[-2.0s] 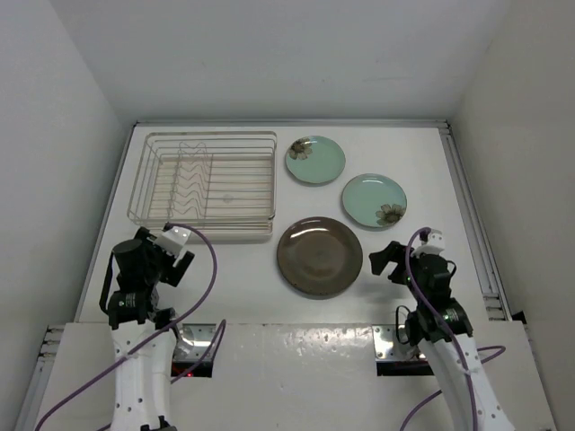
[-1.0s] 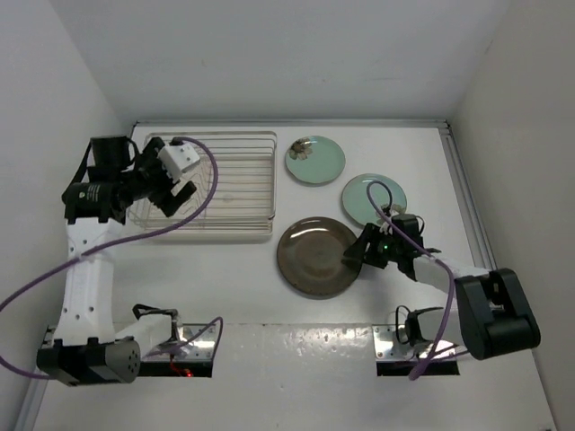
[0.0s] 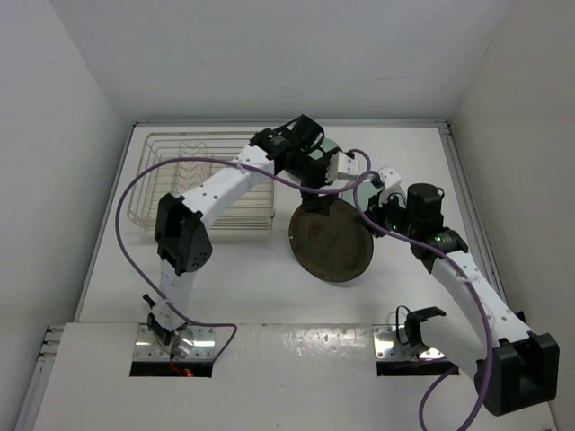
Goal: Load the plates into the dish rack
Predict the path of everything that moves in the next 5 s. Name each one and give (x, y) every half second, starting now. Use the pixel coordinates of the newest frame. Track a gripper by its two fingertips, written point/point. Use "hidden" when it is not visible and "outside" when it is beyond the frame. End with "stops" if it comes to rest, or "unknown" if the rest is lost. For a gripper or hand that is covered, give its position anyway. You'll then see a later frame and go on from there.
large brown plate: (331, 239) (334, 238) (332, 168) (195, 107) (182, 126) (183, 129) (186, 127) (188, 129) (190, 131) (187, 138) (186, 136)
robot's left gripper: (331, 184)/(328, 213) (334, 205)/(334, 205) (328, 139)/(328, 140) (193, 80)/(193, 80) (171, 107)/(172, 107) (173, 110)/(173, 110) (179, 105)/(179, 106) (181, 105)/(181, 107) (183, 104)/(183, 107) (179, 114)/(179, 116) (168, 82)/(177, 107)
robot's right gripper: (357, 216)/(357, 216) (357, 213)/(357, 212) (366, 170)/(401, 148) (354, 175)/(384, 155) (345, 175)/(373, 156) (334, 177)/(361, 159) (329, 175)/(356, 155) stops

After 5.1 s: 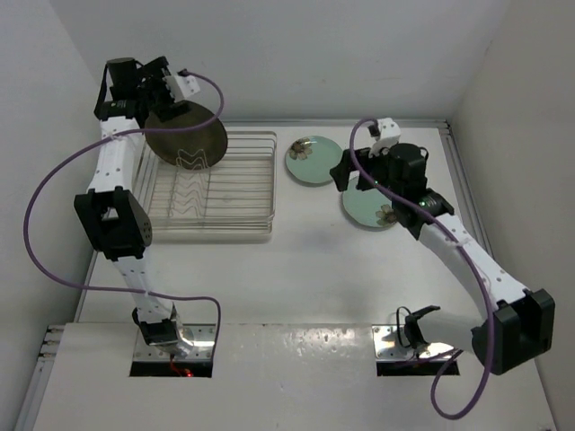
green flower plate: (374, 200) (374, 200) (375, 196) (373, 170) (340, 126) (260, 135) (237, 166) (243, 165) (189, 131) (177, 140) (186, 146)
robot's left gripper: (161, 72)/(177, 101) (149, 49)/(179, 78) (148, 138)/(177, 157) (103, 166)/(138, 174) (112, 147)/(145, 159) (208, 75)/(224, 113) (247, 130)/(250, 155) (243, 142)/(243, 142) (185, 111)/(185, 111) (180, 121)/(180, 121) (188, 130)/(188, 131)
robot's right gripper: (334, 169)/(364, 163) (394, 209)/(411, 227) (395, 211)/(396, 213) (409, 170)/(409, 170) (366, 98)/(366, 98) (264, 113)/(264, 113) (251, 134)/(251, 134) (252, 143)/(260, 126) (265, 140)/(286, 108) (271, 155)/(293, 125) (273, 159)/(294, 130)

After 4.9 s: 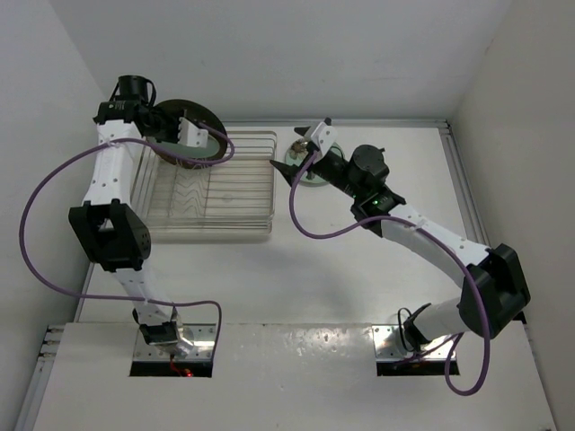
green flower plate: (315, 160) (315, 160) (315, 160) (311, 156) (325, 157) (337, 159) (332, 206) (333, 206) (280, 135) (195, 141) (190, 151)
robot's left gripper: (187, 127)/(187, 127) (190, 126)/(190, 138) (175, 85)/(183, 114) (135, 70)/(160, 97) (161, 101)/(182, 126) (278, 125)/(282, 155) (328, 153)/(323, 183) (326, 184)/(326, 185) (274, 117)/(274, 119) (178, 116)/(178, 118) (182, 134)/(182, 135)
robot's right gripper: (272, 159)/(294, 130) (284, 152)/(311, 131) (336, 139)/(357, 152) (335, 162)/(342, 172) (345, 164)/(345, 164) (364, 145)/(364, 145) (350, 178)/(350, 178) (345, 182)/(345, 182) (342, 169)/(373, 146) (332, 179)/(359, 158) (329, 179)/(356, 157)

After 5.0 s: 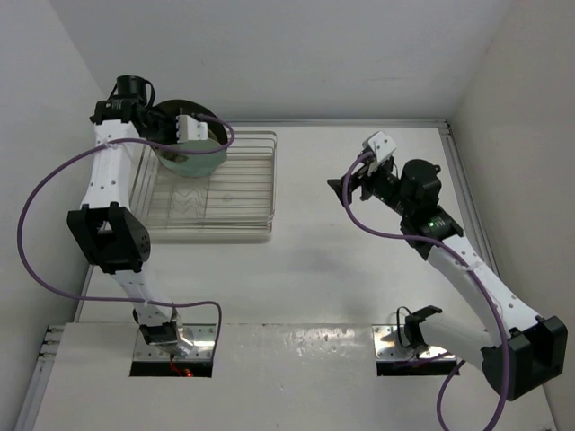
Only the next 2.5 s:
green flower plate: (190, 152) (185, 163) (185, 156) stops
robot's left gripper: (182, 134)/(182, 136) (179, 129)/(180, 146) (130, 79)/(151, 104) (82, 225)/(112, 222) (90, 241)/(119, 233) (96, 237)/(125, 228)
robot's right gripper: (329, 179)/(356, 157) (324, 183)/(349, 160) (321, 180)/(347, 159) (349, 177)/(380, 174) (348, 174)/(378, 172) (345, 178)/(375, 175)

